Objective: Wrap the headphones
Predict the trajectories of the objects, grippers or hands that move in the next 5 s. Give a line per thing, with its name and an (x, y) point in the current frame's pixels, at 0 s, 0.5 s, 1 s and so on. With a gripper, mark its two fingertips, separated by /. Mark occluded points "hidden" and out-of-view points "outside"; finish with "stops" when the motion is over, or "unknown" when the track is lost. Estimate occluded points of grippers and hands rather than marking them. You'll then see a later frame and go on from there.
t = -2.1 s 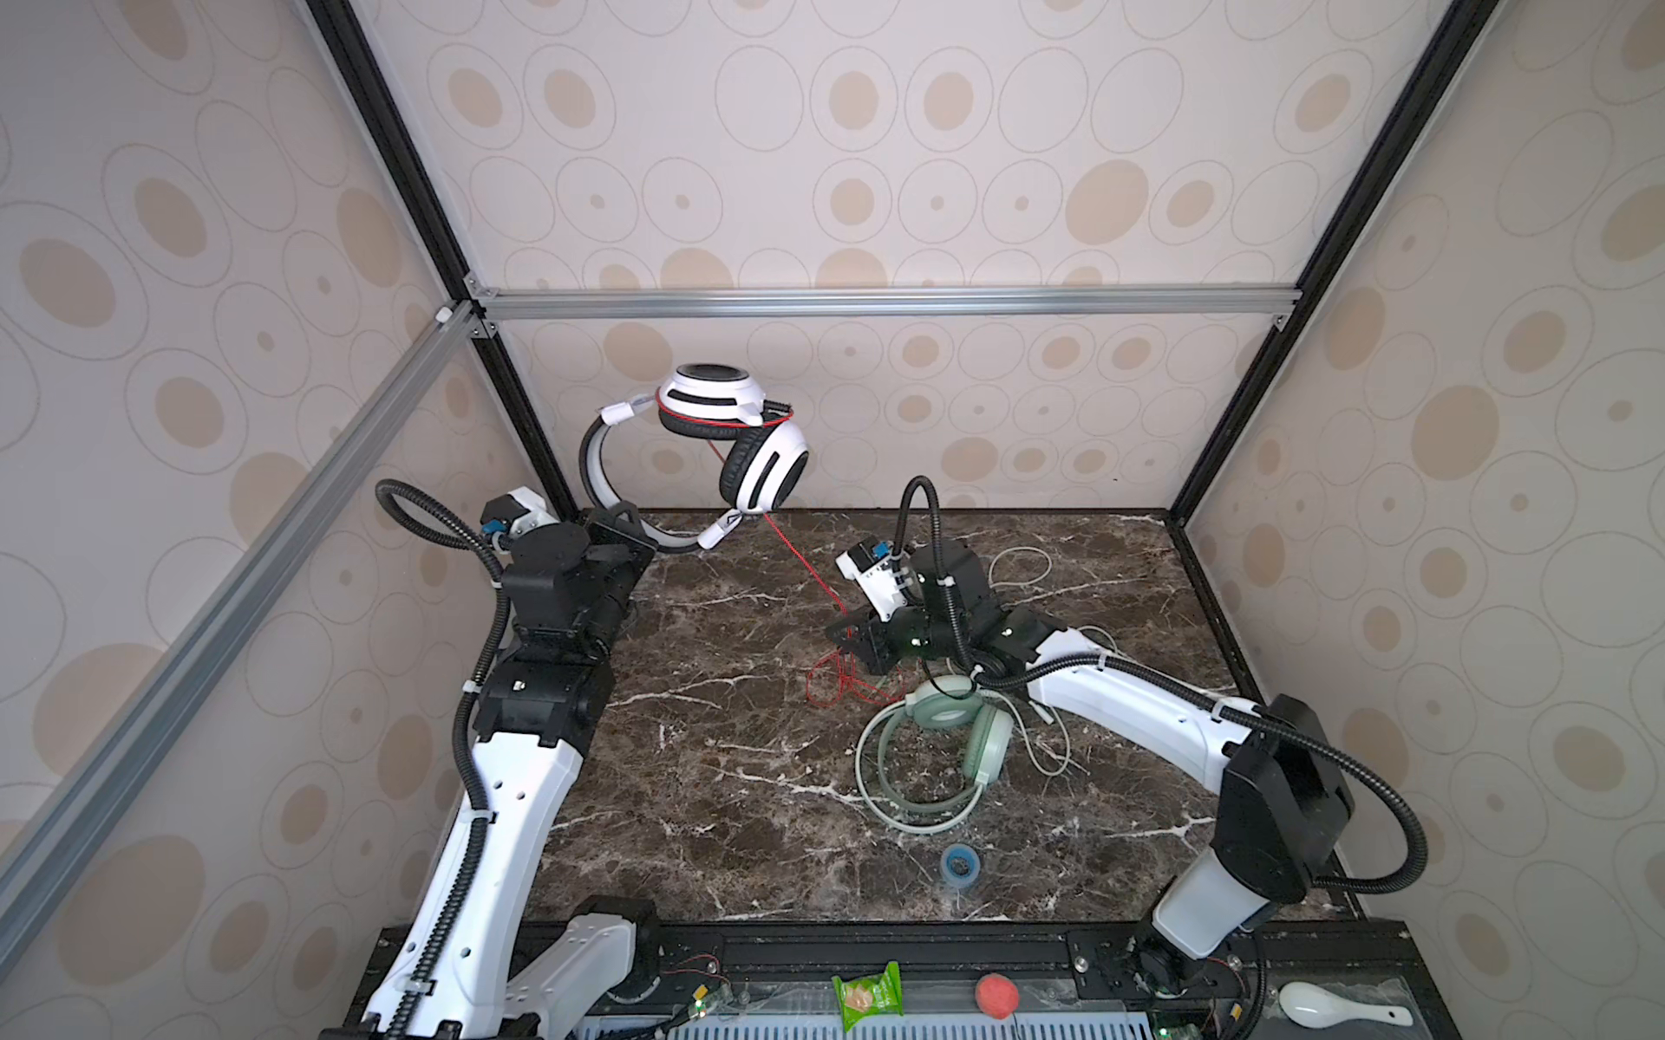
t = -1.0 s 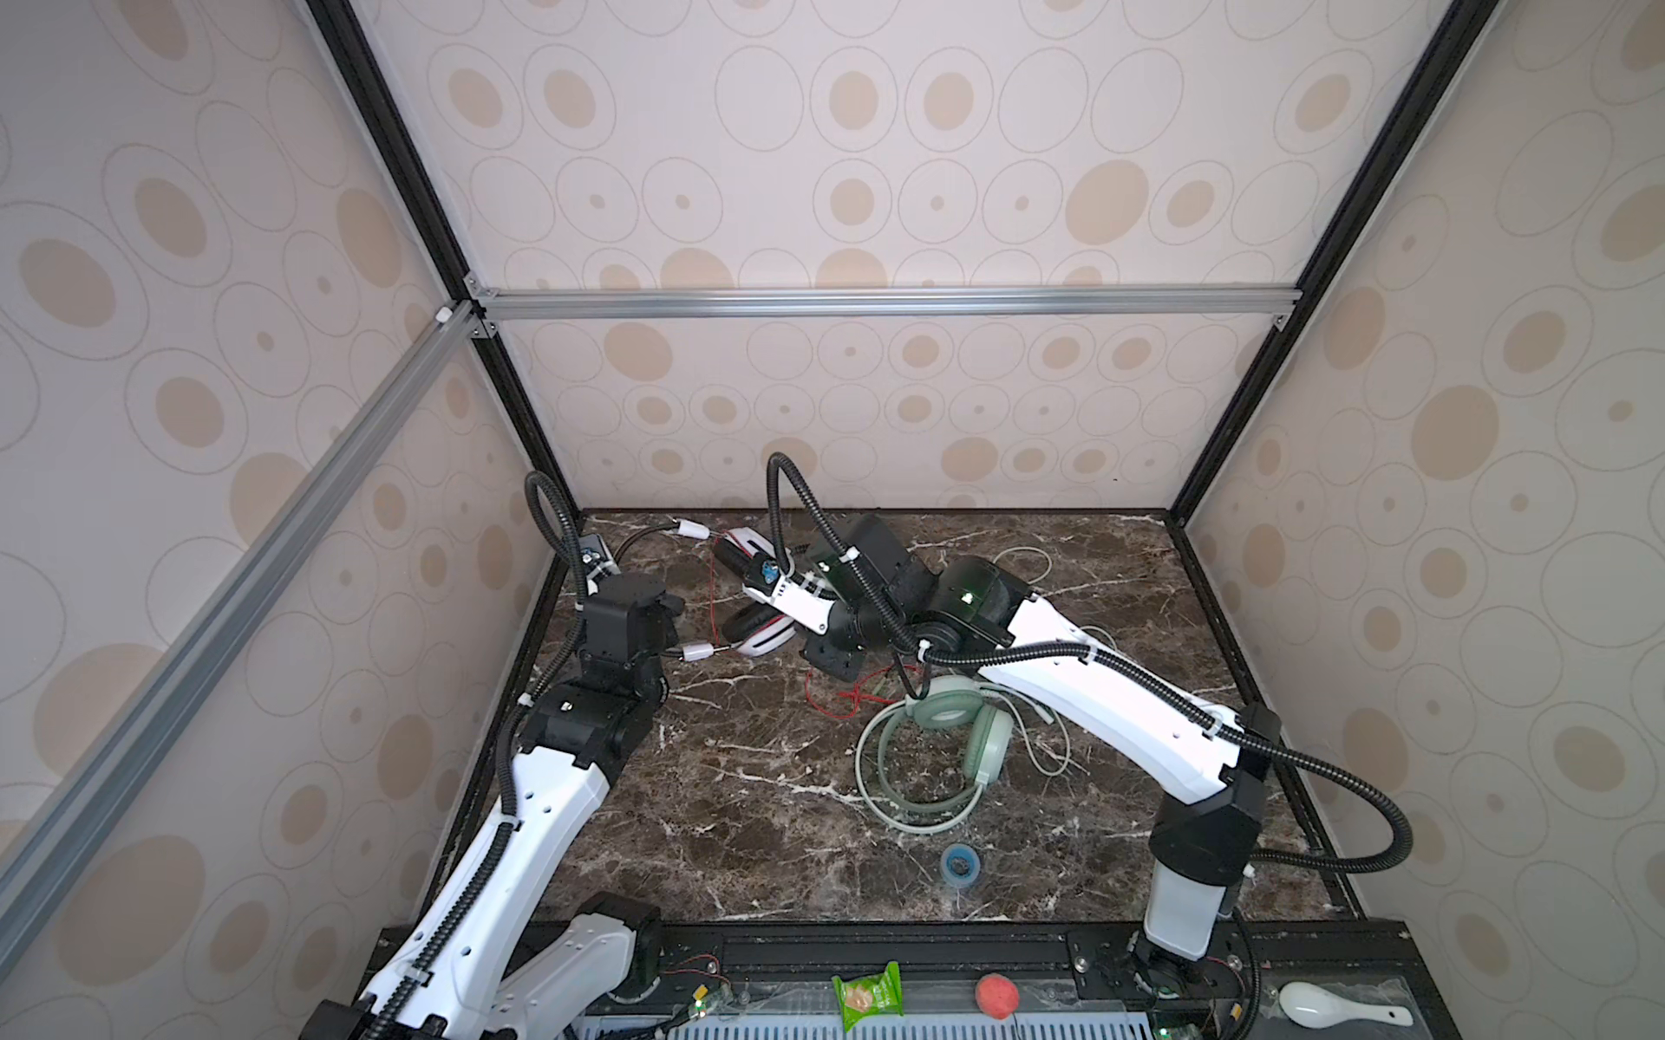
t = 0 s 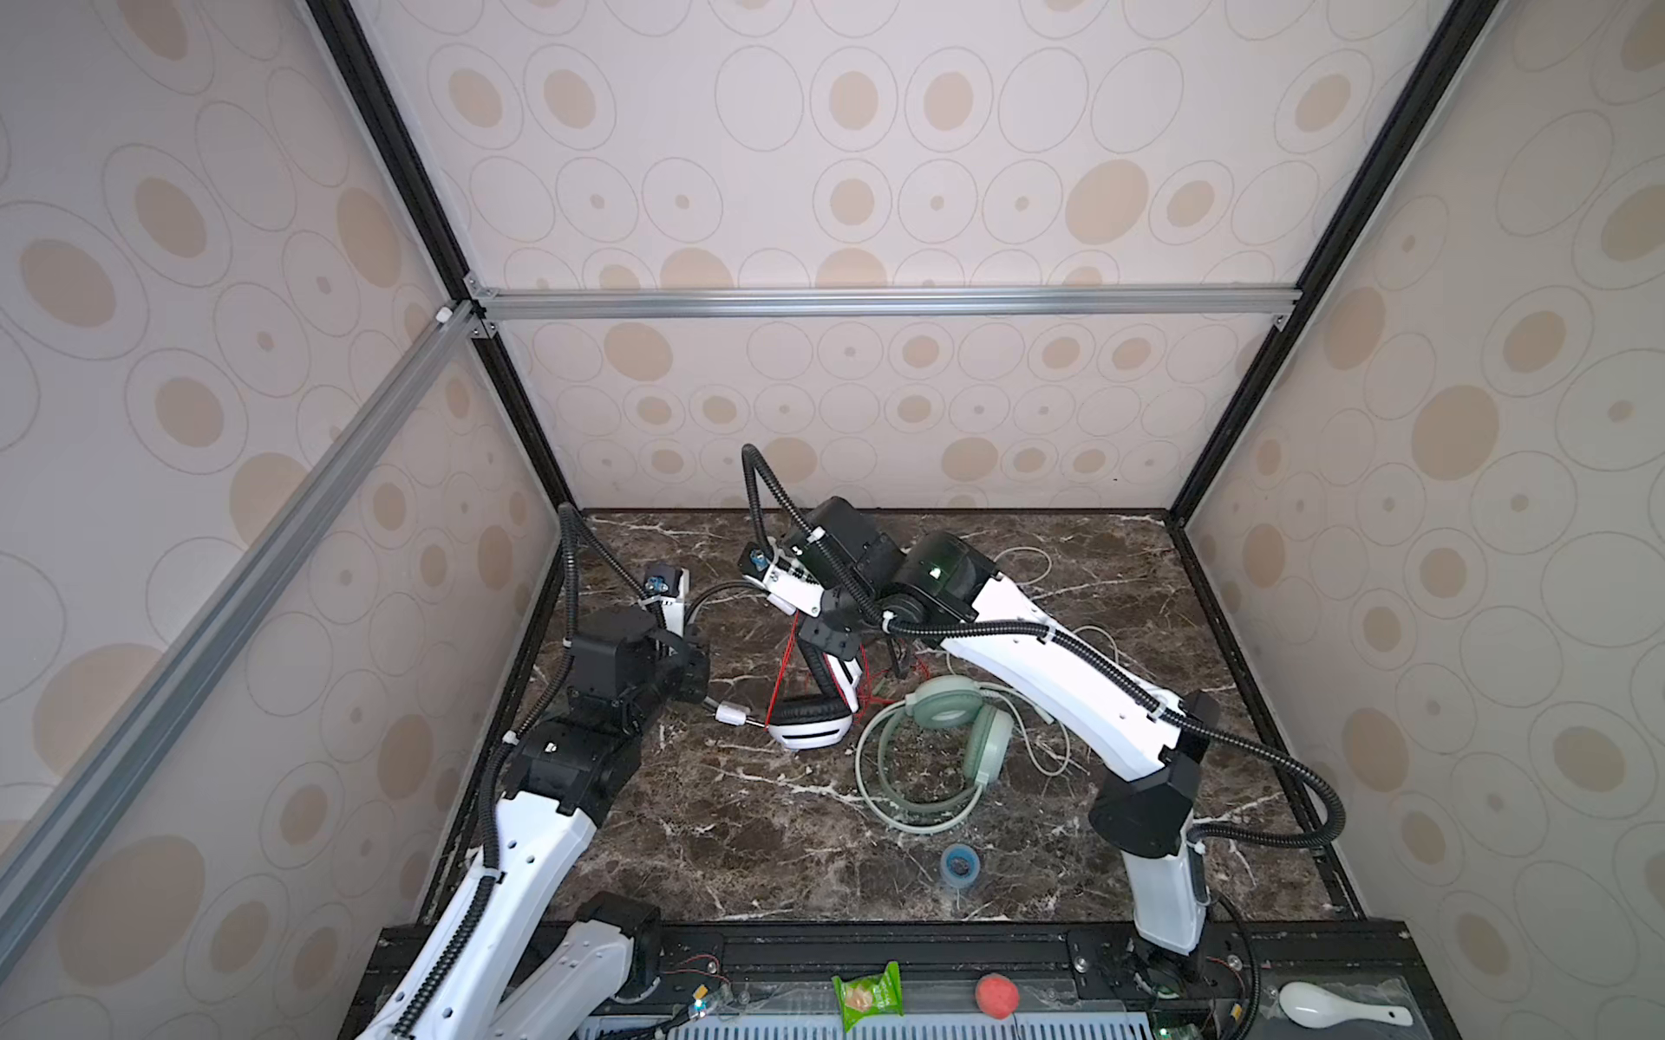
white and black headphones with red cable: (791, 671) (793, 675) (795, 676) (801, 606) (814, 539) (823, 482) (825, 441) (812, 423) (780, 428) (752, 436) (741, 465)
robot's left gripper: (697, 630)/(699, 630) (703, 635)/(705, 635) (706, 627)/(707, 628) (702, 574)/(703, 574) (710, 502)/(712, 502) (720, 463)/(721, 463) (726, 436)/(727, 436) (709, 413)/(710, 412) (659, 435)/(661, 434) (645, 468)/(646, 466) (634, 489)/(635, 488)
robot's right gripper: (812, 607)/(813, 605) (820, 598)/(823, 593) (852, 574)/(856, 570) (879, 564)/(906, 547) (881, 587)/(907, 565) (818, 585)/(837, 564) (802, 570)/(817, 557) (811, 597)/(817, 593) (833, 632)/(833, 632) (828, 682)/(828, 682) (829, 670)/(830, 670)

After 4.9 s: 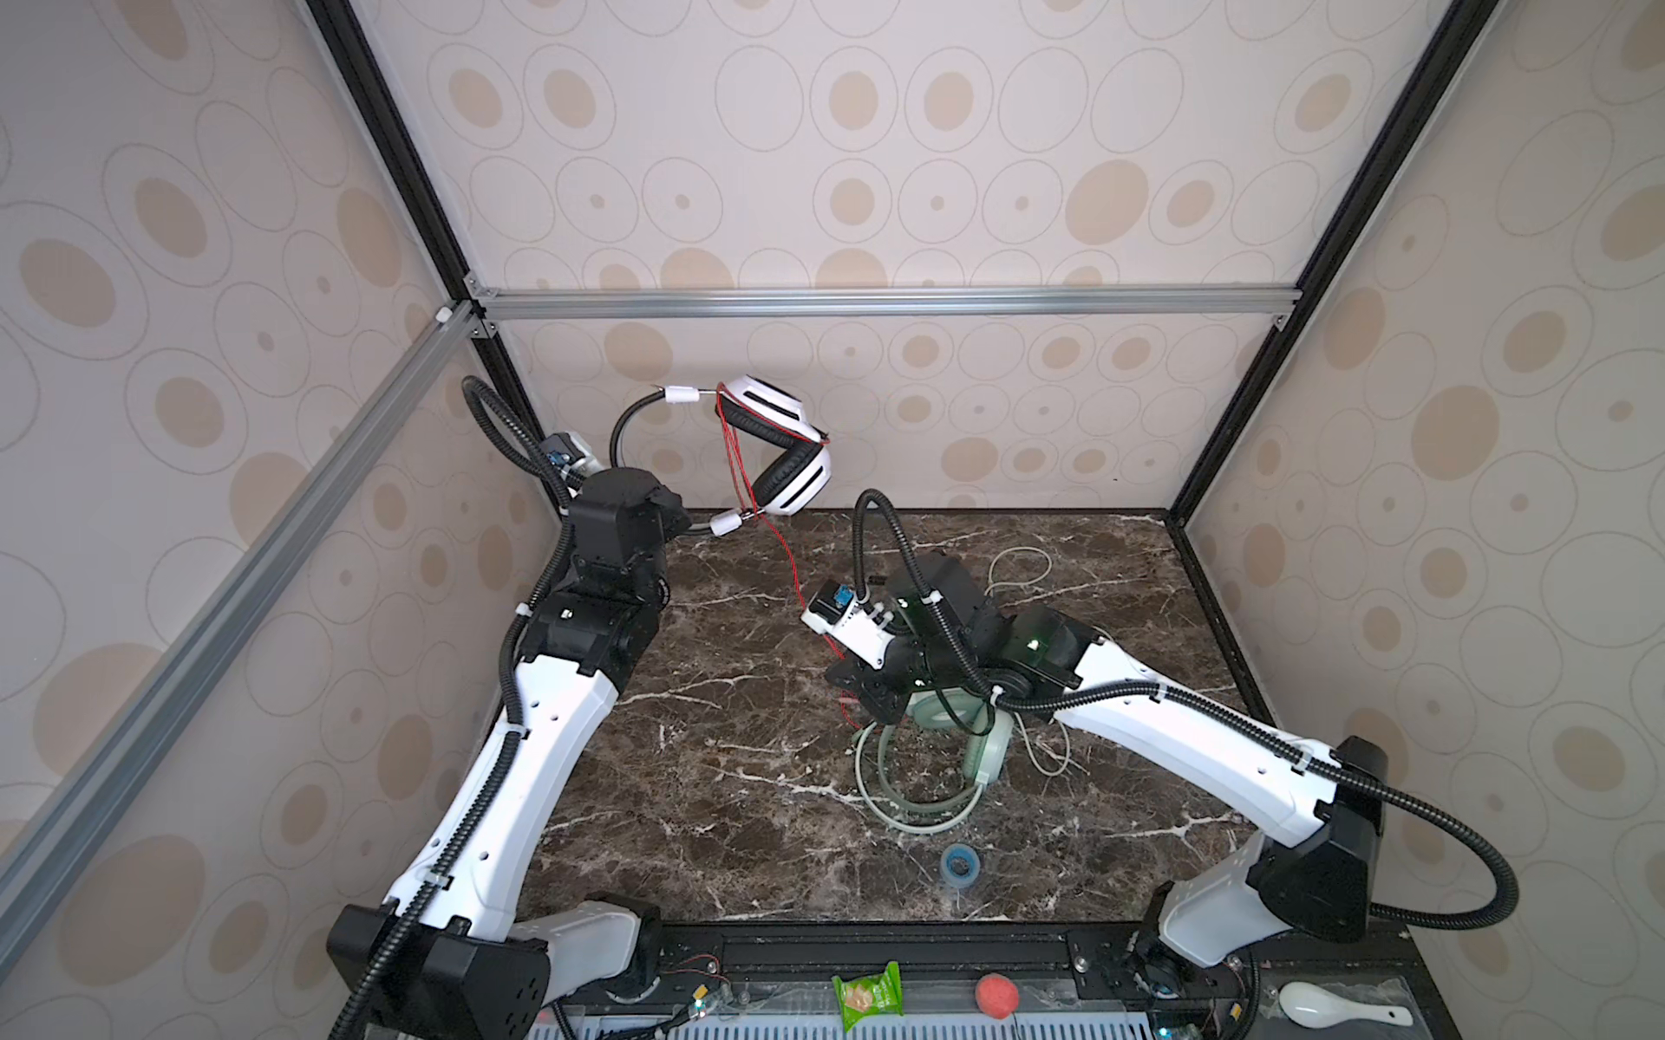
white and black headphones with red cable: (741, 455) (739, 504) (759, 590) (793, 625) (820, 650) (830, 627) (837, 575) (840, 507) (832, 471) (806, 441) (758, 413)
robot's left gripper: (632, 481)/(633, 480) (640, 511)/(641, 510) (673, 562)/(674, 562) (715, 598)/(716, 598) (729, 595)/(731, 595) (737, 569)/(738, 569) (750, 521)/(751, 522) (731, 444)/(732, 444) (719, 422)/(721, 422) (678, 411)/(679, 411) (635, 420)/(636, 419)
robot's right gripper: (827, 679)/(827, 678) (822, 660)/(822, 660) (825, 604)/(825, 604) (852, 564)/(852, 564) (859, 558)/(861, 556) (845, 549)/(853, 542) (837, 571)/(845, 565) (826, 581)/(832, 576) (810, 594)/(816, 591) (814, 607)/(814, 607) (820, 655)/(821, 655)

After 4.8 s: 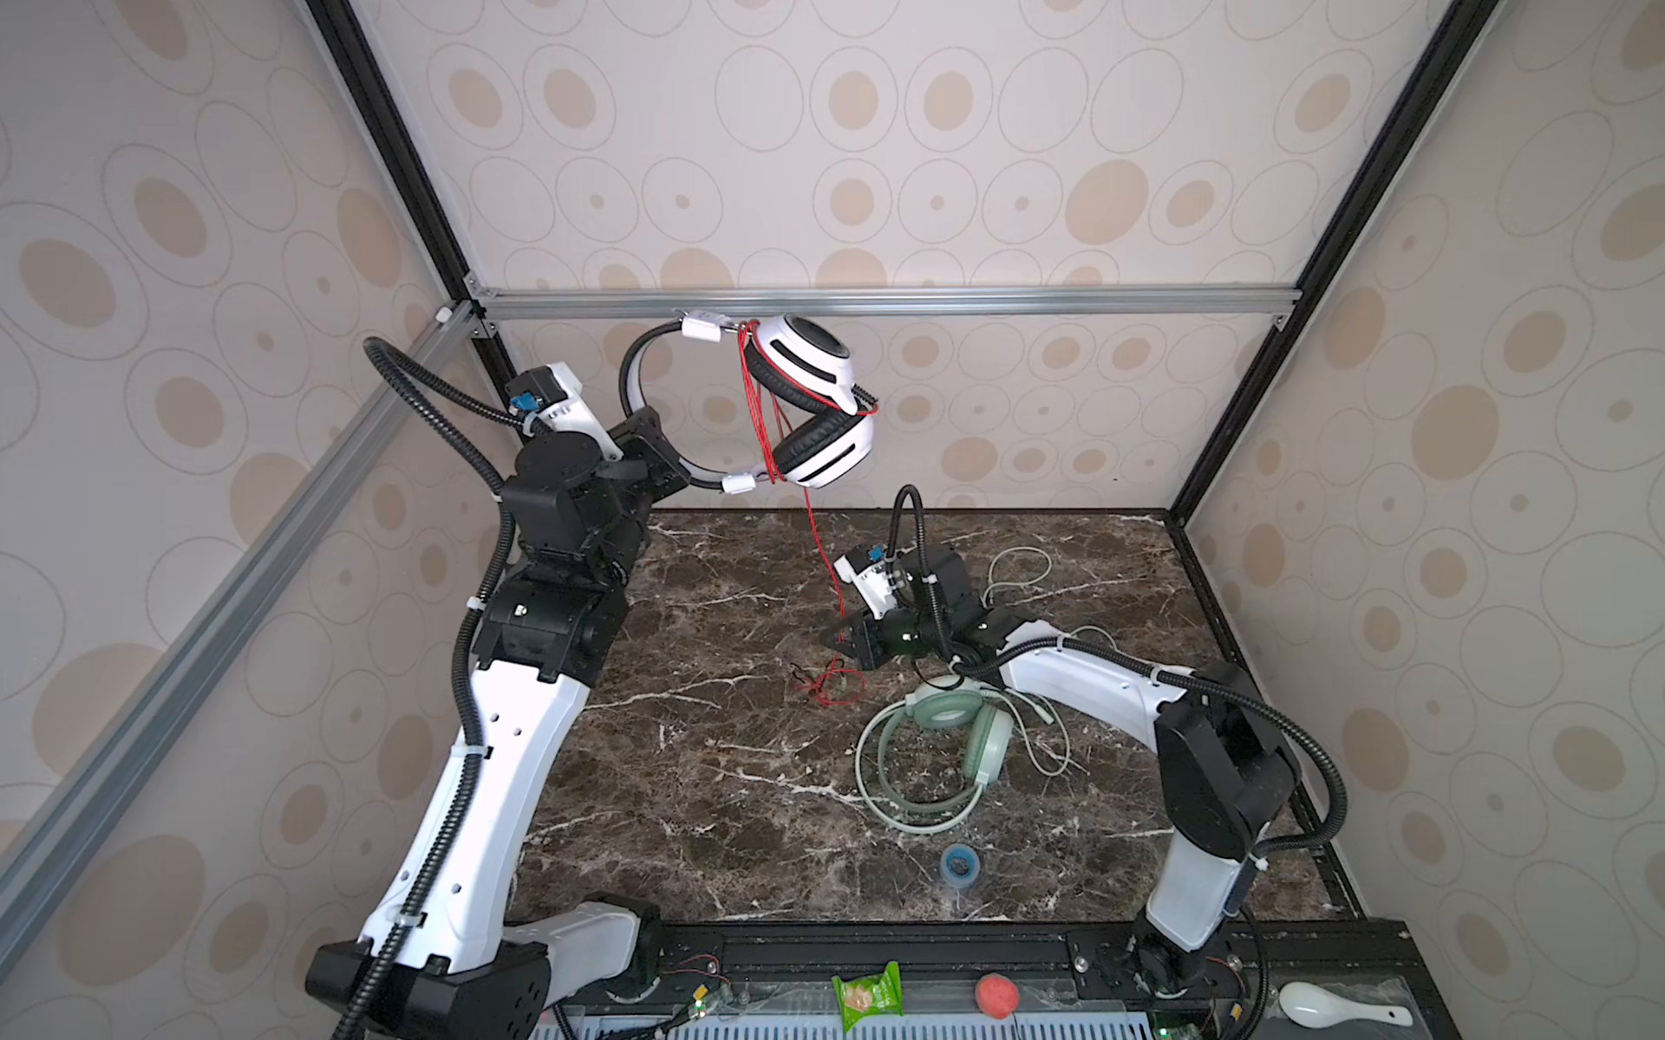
white and black headphones with red cable: (773, 406) (736, 424) (726, 494) (726, 536) (758, 593) (806, 615) (831, 621) (847, 585) (846, 521) (842, 496) (840, 487)
robot's left gripper: (649, 412)/(651, 412) (627, 443)/(629, 442) (624, 503)/(626, 502) (624, 526)/(626, 525) (659, 564)/(661, 564) (720, 580)/(722, 580) (748, 580)/(749, 580) (761, 526)/(763, 526) (750, 461)/(751, 462) (745, 444)/(746, 444) (741, 442)/(743, 441)
robot's right gripper: (821, 637)/(821, 637) (813, 682)/(813, 682) (795, 661)/(795, 660) (812, 584)/(812, 584) (844, 535)/(844, 535) (868, 528)/(868, 528) (869, 569)/(871, 568) (852, 576)/(857, 572) (862, 626)/(866, 623) (867, 637)/(875, 631) (874, 638)/(892, 619)

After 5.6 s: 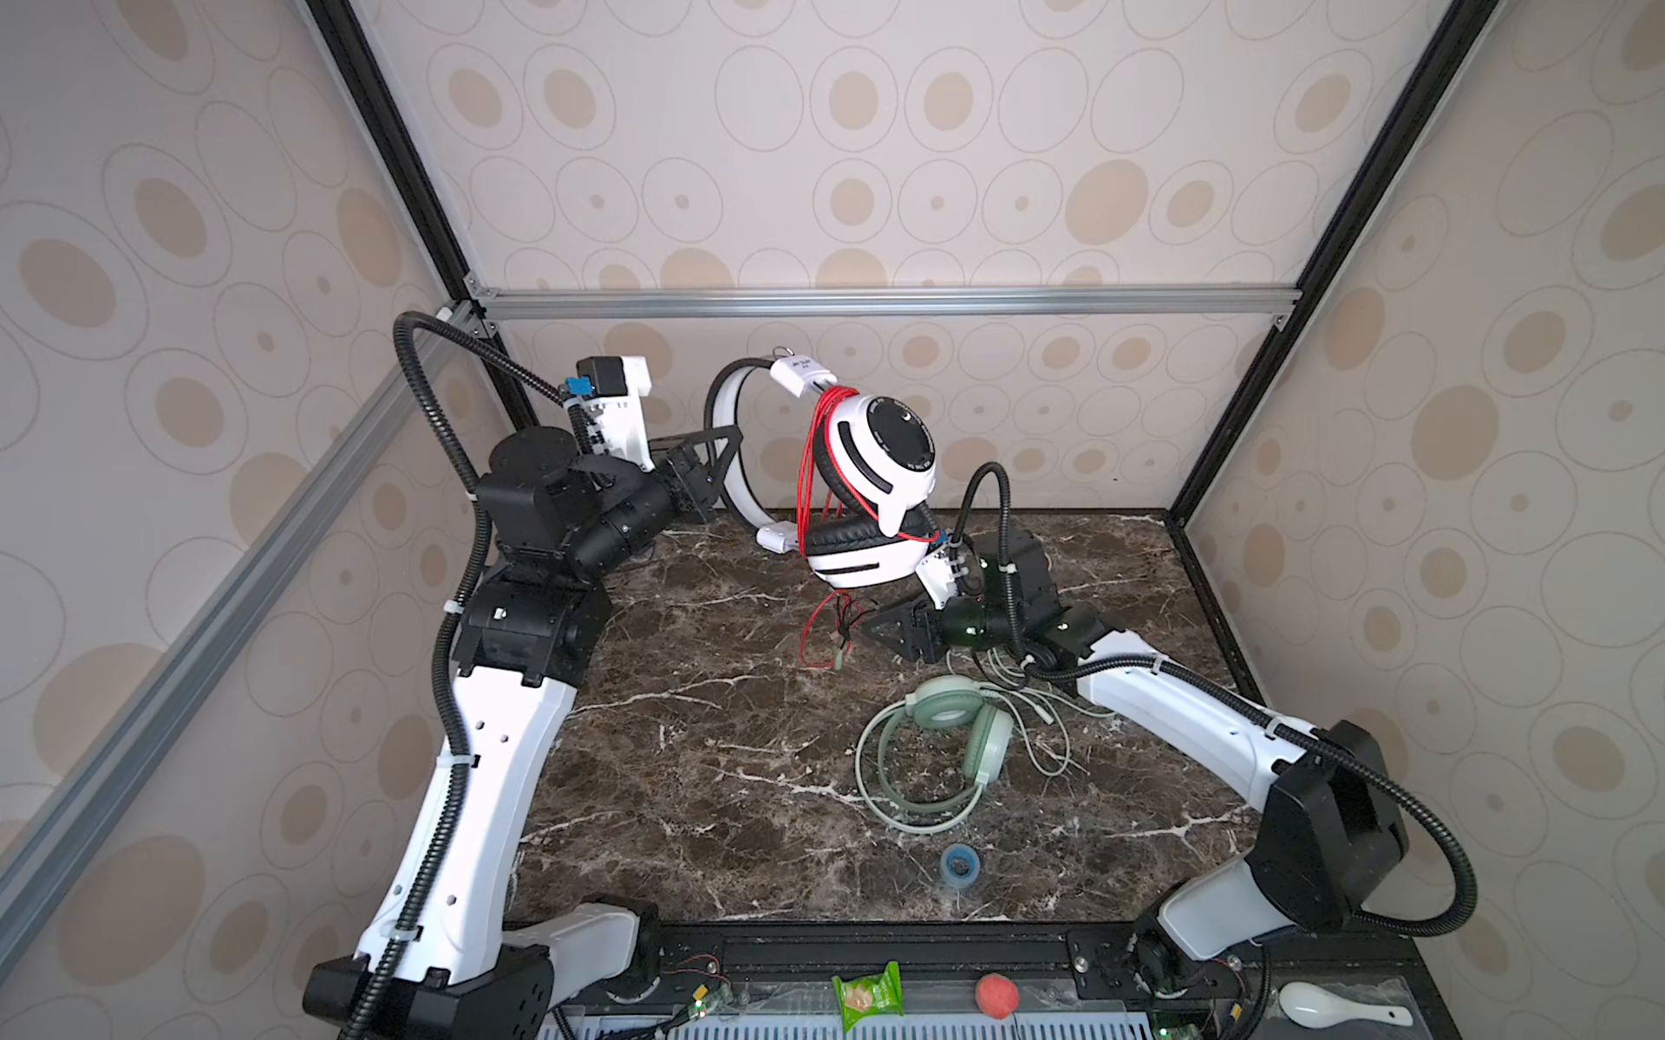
robot's right gripper: (864, 627)/(880, 614) (855, 620)/(871, 606) (843, 613)/(858, 600) (830, 608)/(843, 597) (841, 624)/(844, 620) (852, 629)/(861, 620) (861, 628)/(885, 610) (854, 634)/(868, 622) (845, 636)/(858, 624) (834, 628)/(848, 615) (825, 609)/(836, 600)

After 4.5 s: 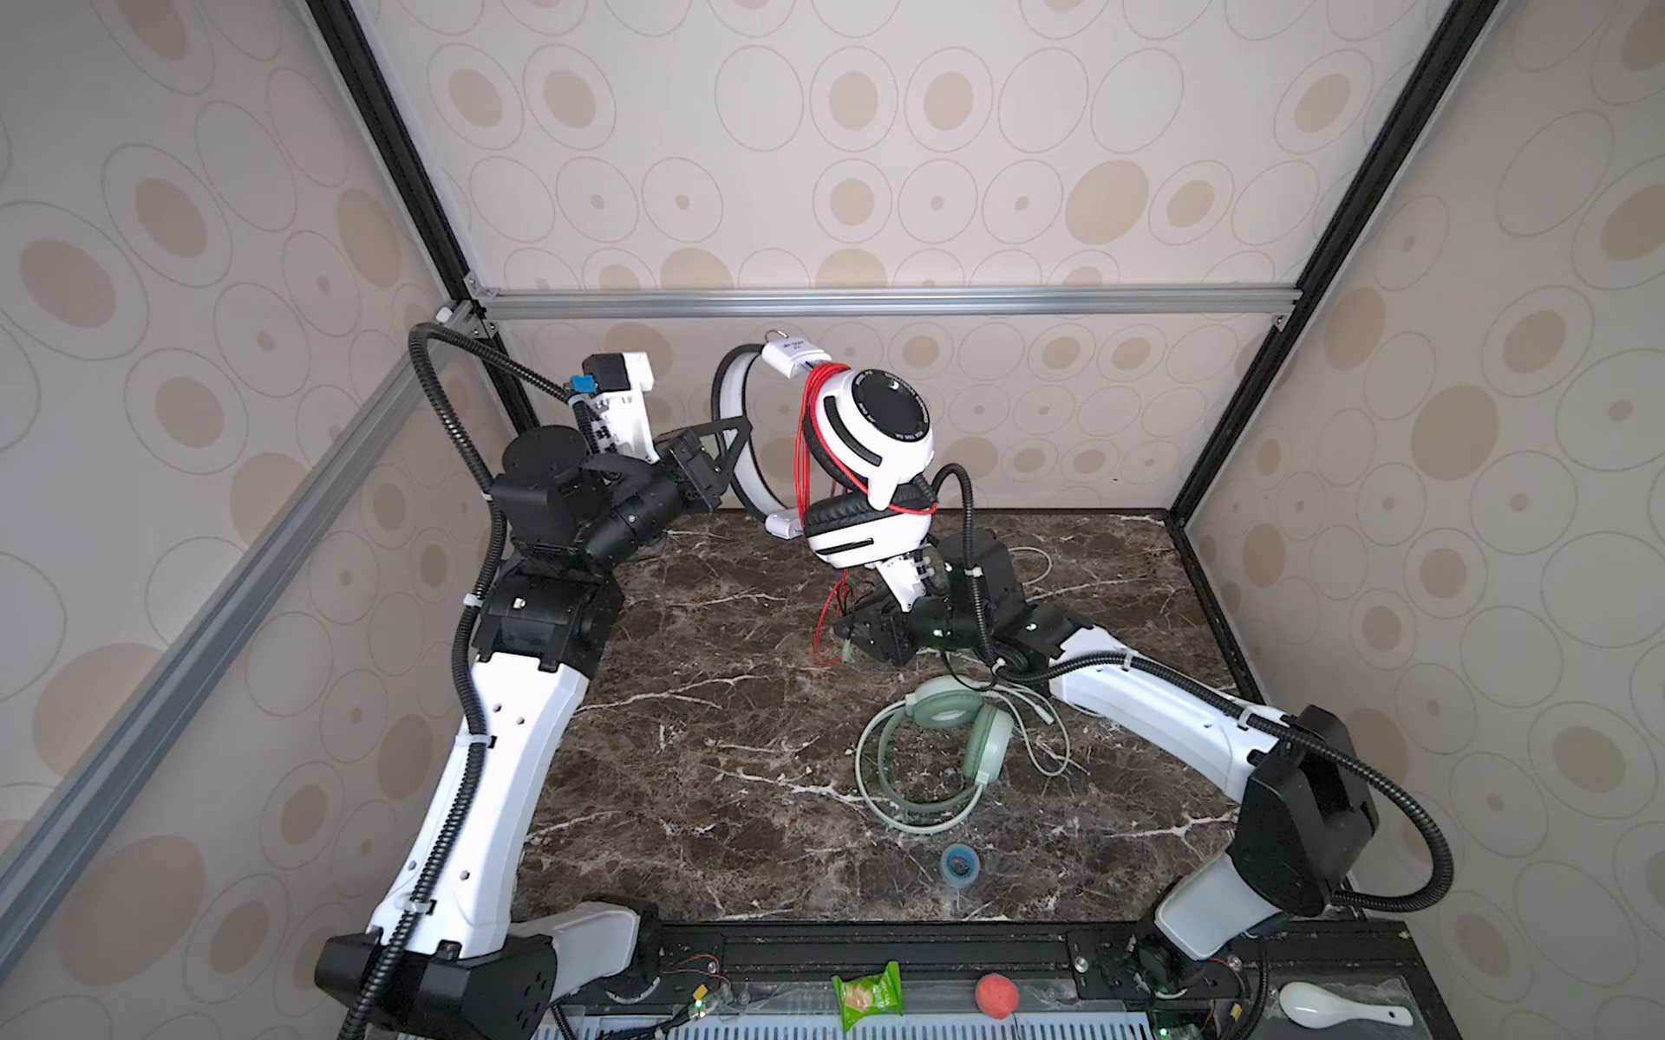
white and black headphones with red cable: (835, 450) (837, 448) (828, 440) (788, 428) (711, 436) (684, 458) (661, 460) (674, 465) (671, 429) (684, 411) (695, 398)
robot's left gripper: (748, 425)/(748, 425) (749, 425)/(750, 425) (749, 428)/(750, 427) (677, 422)/(678, 421) (606, 458)/(607, 456) (576, 486)/(577, 485) (554, 497)/(555, 496) (557, 486)/(559, 484) (568, 459)/(569, 458) (581, 435)/(582, 434) (598, 416)/(599, 415)
robot's right gripper: (834, 628)/(848, 615) (825, 609)/(836, 600) (825, 603)/(830, 599) (886, 645)/(886, 645) (955, 650)/(956, 650) (1022, 646)/(1023, 646) (1069, 636)/(1070, 636) (1119, 637)/(1120, 637) (1091, 649)/(1109, 650) (1019, 640)/(1056, 635) (878, 539)/(906, 524)

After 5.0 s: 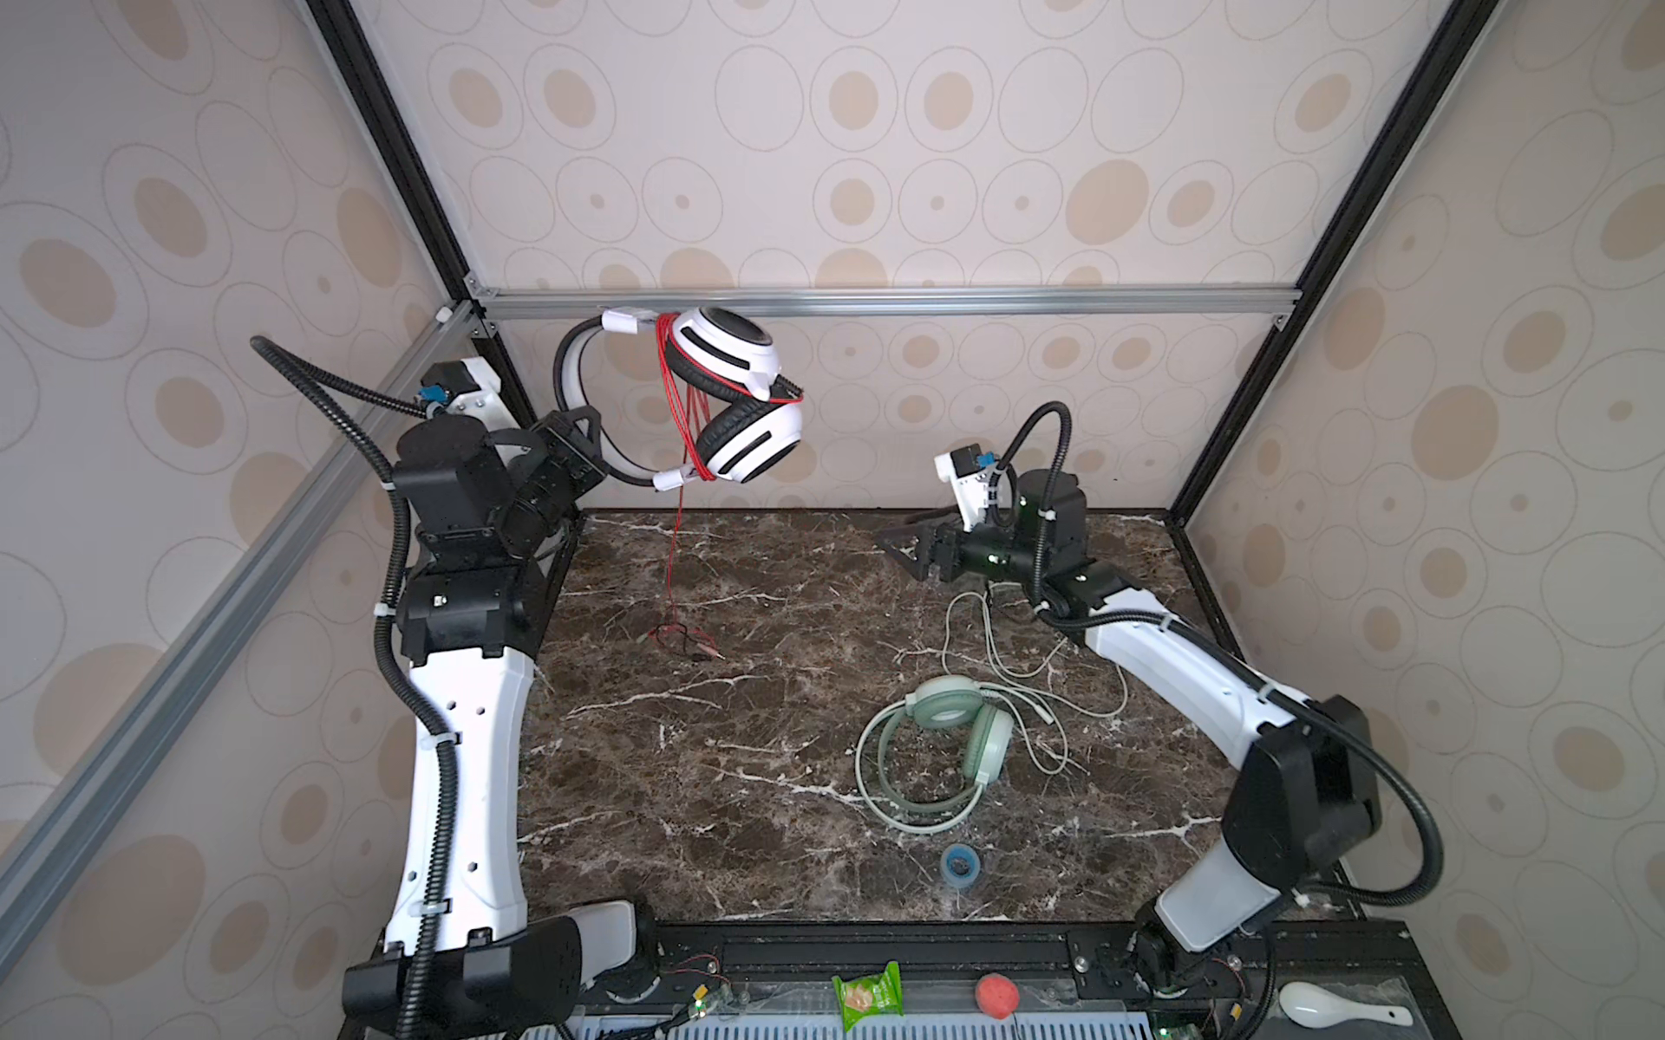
white and black headphones with red cable: (695, 398) (749, 402) (773, 395) (787, 400) (794, 399) (790, 394) (769, 399) (749, 404) (751, 465) (766, 564) (801, 640)
robot's left gripper: (598, 416)/(599, 414) (649, 405)/(650, 404) (675, 401)/(677, 401) (697, 404)/(698, 403) (702, 404)/(703, 404) (701, 397)/(701, 396) (661, 404)/(662, 403) (647, 429)/(648, 428) (635, 441)/(636, 440) (671, 535)/(673, 534) (736, 596)/(737, 597)
robot's right gripper: (878, 539)/(905, 524) (769, 497)/(787, 481) (796, 533)/(812, 517) (819, 536)/(832, 510) (784, 567)/(797, 550) (784, 597)/(790, 593) (803, 645)/(804, 645) (812, 696)/(812, 696) (791, 698)/(791, 697) (824, 603)/(825, 603) (897, 530)/(898, 530)

